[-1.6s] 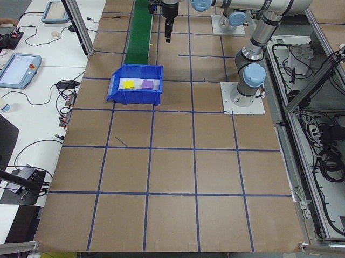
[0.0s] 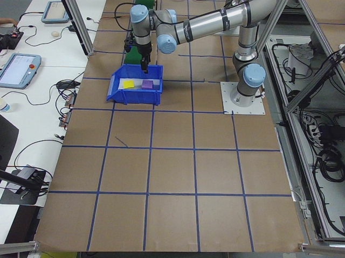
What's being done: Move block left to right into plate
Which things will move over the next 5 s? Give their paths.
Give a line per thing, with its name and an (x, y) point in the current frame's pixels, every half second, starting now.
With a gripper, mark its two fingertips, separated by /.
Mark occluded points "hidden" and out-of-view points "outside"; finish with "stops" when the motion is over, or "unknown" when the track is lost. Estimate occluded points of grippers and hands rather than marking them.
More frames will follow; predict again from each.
purple block: (148, 85) (148, 85) (148, 85) (148, 85) (146, 77) (143, 64) (140, 58) (138, 55) (137, 54) (138, 53) hidden
robot's left gripper: (146, 73)/(149, 62) (145, 81)/(147, 71) (143, 87)/(145, 77) (145, 90)/(146, 84) (144, 88)/(145, 83) (140, 72)/(141, 67) (139, 50)/(140, 45) (135, 53)/(137, 48) (134, 59)/(137, 49) (135, 56)/(137, 46) (130, 57)/(132, 47)
robot's right gripper: outside outside outside outside outside outside outside outside outside outside (163, 5)/outside

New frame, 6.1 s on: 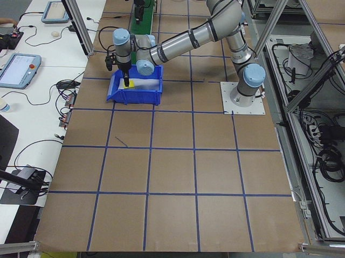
purple block: hidden (140, 38) (140, 36) (140, 33) (141, 30) hidden hidden hidden hidden hidden hidden
yellow block: (128, 85) (128, 85) (128, 84) (127, 83) (126, 81) (130, 71) (135, 58) (138, 48) (136, 51) stops
robot's left gripper: (127, 86)/(125, 75) (128, 89)/(127, 78) (127, 88)/(125, 77) (129, 90)/(128, 83) (127, 87)/(126, 82) (129, 70)/(129, 65) (136, 55)/(137, 50) (138, 50)/(139, 46) (135, 54)/(137, 48) (134, 58)/(137, 48) (139, 46)/(142, 37)
robot's right gripper: (138, 24)/(141, 22) (138, 27)/(141, 24) (139, 28)/(144, 25) (138, 27)/(144, 25) (138, 27)/(144, 25) (138, 28)/(143, 26) (141, 29)/(143, 27) (143, 11)/(143, 8) outside outside outside

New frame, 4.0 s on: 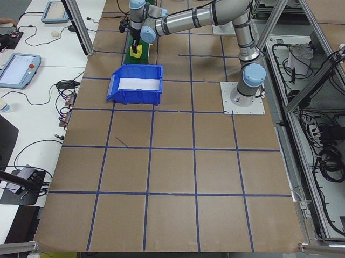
yellow block: (136, 51) (136, 53) (137, 53) (137, 50) (137, 47) (138, 43) (138, 40) (139, 37) (139, 35) (139, 32) (140, 29)
robot's left gripper: (135, 54)/(137, 48) (134, 58)/(137, 48) (139, 47)/(141, 37) (157, 40)/(158, 30) (168, 42)/(169, 32) stops
robot's right gripper: outside outside outside outside outside (149, 9)/(151, 5) (143, 21)/(147, 18) (143, 23)/(147, 22) (142, 24)/(146, 23) (139, 24)/(143, 23) (139, 24)/(143, 23)

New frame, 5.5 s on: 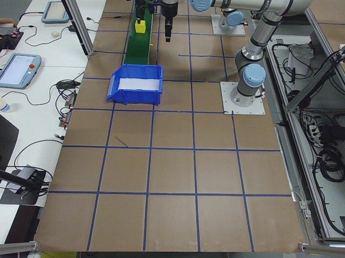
robot's right gripper: (139, 24)/(142, 22) (142, 26)/(143, 24) (144, 21)/(145, 18) outside outside outside outside outside outside outside outside

